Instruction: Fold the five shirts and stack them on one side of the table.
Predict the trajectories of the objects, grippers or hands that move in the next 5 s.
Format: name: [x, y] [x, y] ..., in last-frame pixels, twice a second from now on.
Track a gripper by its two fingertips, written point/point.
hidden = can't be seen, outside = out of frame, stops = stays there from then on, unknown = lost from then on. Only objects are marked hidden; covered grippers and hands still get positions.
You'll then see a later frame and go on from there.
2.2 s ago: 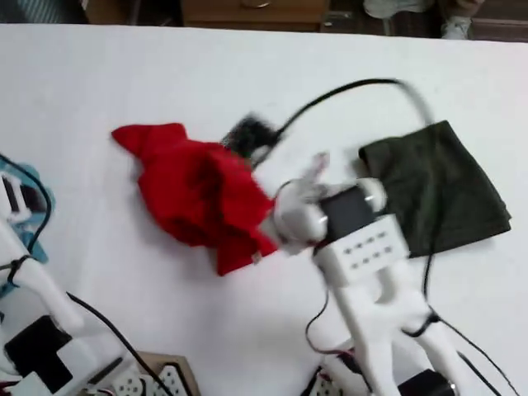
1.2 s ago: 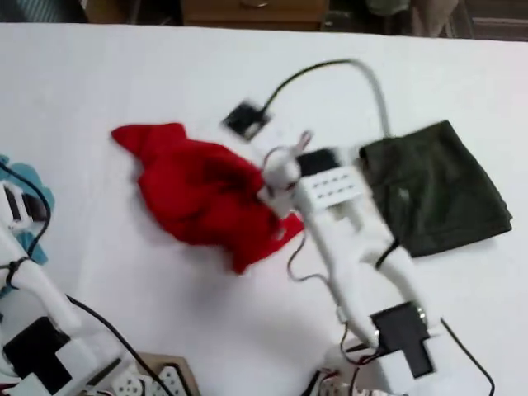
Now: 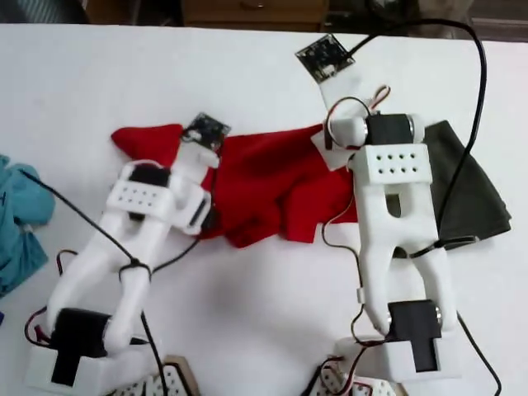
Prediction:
red shirt: [248, 181] [248, 179] [249, 189] [247, 207] [242, 214] [235, 211] [233, 206] [233, 204] [233, 204] [233, 192] [238, 194]
left gripper: [175, 181]/[196, 191] [166, 165]/[173, 167] [150, 165]/[157, 167] [142, 178]/[150, 181] [152, 172]/[160, 175] [166, 157]/[176, 160] [111, 136]/[130, 138] [20, 134]/[43, 130] outside outside outside
right gripper: [333, 133]/[340, 130] [334, 136]/[341, 133] [337, 143]/[344, 140] [330, 165]/[337, 162] [328, 184]/[341, 177] [314, 199]/[333, 186] [260, 215]/[278, 201] [238, 218]/[253, 205] [209, 246]/[216, 236] [236, 178]/[245, 171] [217, 186]/[231, 173]

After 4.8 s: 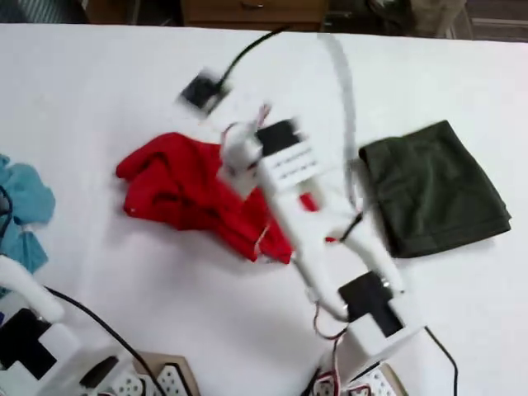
red shirt: [238, 194] [238, 195] [238, 195] [238, 195] [236, 192] [232, 192] [237, 185] [259, 184] [277, 187] [273, 185] [274, 181]
right gripper: [231, 171]/[247, 158] [189, 217]/[200, 202] [189, 208]/[198, 197] [190, 199]/[196, 191] [211, 159]/[217, 154] [205, 132]/[212, 127] [238, 96]/[245, 92] [289, 93]/[296, 90] [316, 104]/[323, 99] [316, 95]/[323, 90] [316, 84]/[323, 81]

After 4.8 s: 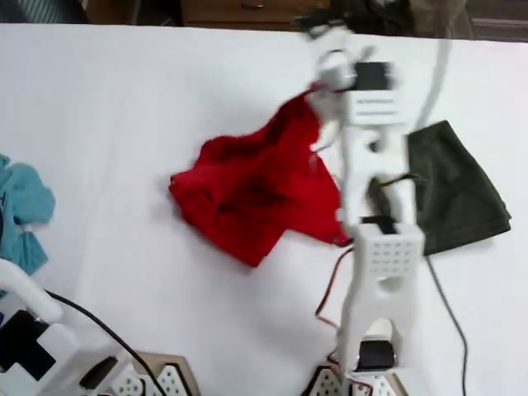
red shirt: [271, 184] [279, 176] [280, 177] [281, 179] [277, 178] [271, 178] [270, 179] [270, 182] [270, 184] stops
right gripper: [316, 89]/[323, 85] [316, 78]/[323, 74] [258, 122]/[269, 114] [200, 167]/[214, 154] [171, 163]/[182, 153] [148, 148]/[155, 142] [162, 147]/[171, 140] [185, 149]/[197, 140] [207, 152]/[223, 140] [174, 177]/[185, 165] [182, 167]/[196, 154]

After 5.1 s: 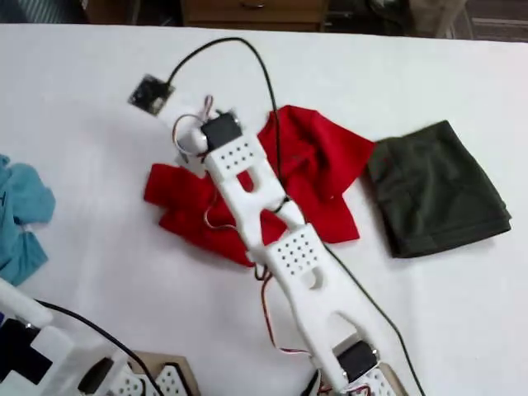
red shirt: [268, 187] [266, 187] [266, 188] [265, 190] [224, 163] [162, 144] [170, 213] [192, 213] stops
left gripper: outside outside outside outside outside outside outside outside outside [174, 167]/[196, 179] [170, 176]/[192, 189]
right gripper: [186, 163]/[201, 149] [152, 196]/[163, 185] [146, 205]/[155, 196] [141, 214]/[147, 208] [115, 125]/[122, 119] [89, 33]/[98, 27] [122, 92]/[131, 86] [194, 158]/[206, 149] [304, 117]/[323, 109] [380, 94]/[403, 87] [395, 94]/[418, 88]

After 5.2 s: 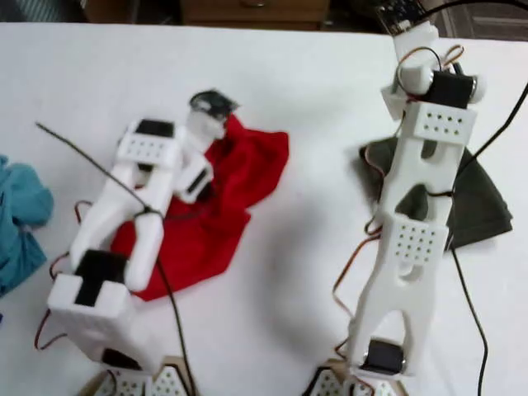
red shirt: [196, 211] [196, 211] [196, 211] [196, 211] [194, 210] [192, 207] [192, 207] [189, 208] [171, 214] [153, 222] [133, 237]
left gripper: [171, 183]/[193, 198] [174, 180]/[196, 196] [190, 191]/[210, 205] [188, 190]/[202, 201] [173, 198]/[179, 201] [158, 186]/[164, 189] [160, 187]/[167, 190] [154, 191]/[160, 194] [109, 211]/[116, 214] [67, 230]/[75, 233] [37, 247]/[45, 248]
right gripper: [395, 94]/[418, 88] [376, 92]/[399, 85] [374, 92]/[397, 85] [374, 92]/[397, 85] [374, 92]/[397, 85] [374, 92]/[397, 85] [374, 92]/[397, 85] [359, 96]/[382, 88] [287, 117]/[307, 106] [220, 138]/[238, 124] [176, 158]/[192, 144]

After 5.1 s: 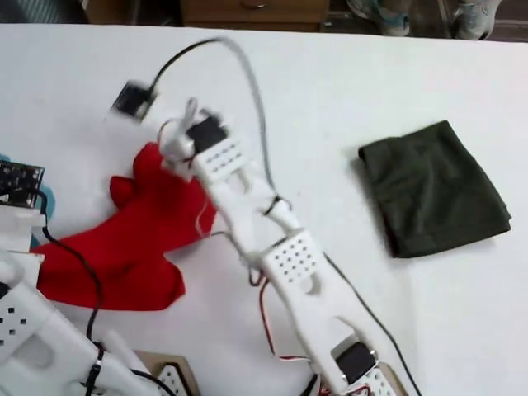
red shirt: [130, 240] [135, 237] [145, 231] [146, 229] [135, 232] [131, 233] [132, 232] [153, 220] [195, 173] [244, 158] [278, 186]
left gripper: [31, 250]/[39, 252] [37, 243]/[44, 245] [47, 213]/[54, 214] [40, 198]/[48, 198] [16, 210]/[23, 208] [9, 211]/[15, 210] [8, 210]/[15, 209] [67, 192]/[74, 193] [76, 162]/[84, 164] [63, 158]/[72, 161] [51, 181]/[60, 183]
right gripper: [167, 163]/[182, 148] [206, 166]/[215, 157] [235, 142]/[250, 132] [230, 133]/[249, 121] [202, 151]/[216, 139] [196, 161]/[207, 152] [200, 156]/[205, 151] [220, 131]/[226, 126] [289, 56]/[297, 52] [374, 21]/[384, 18] [429, 46]/[441, 43]

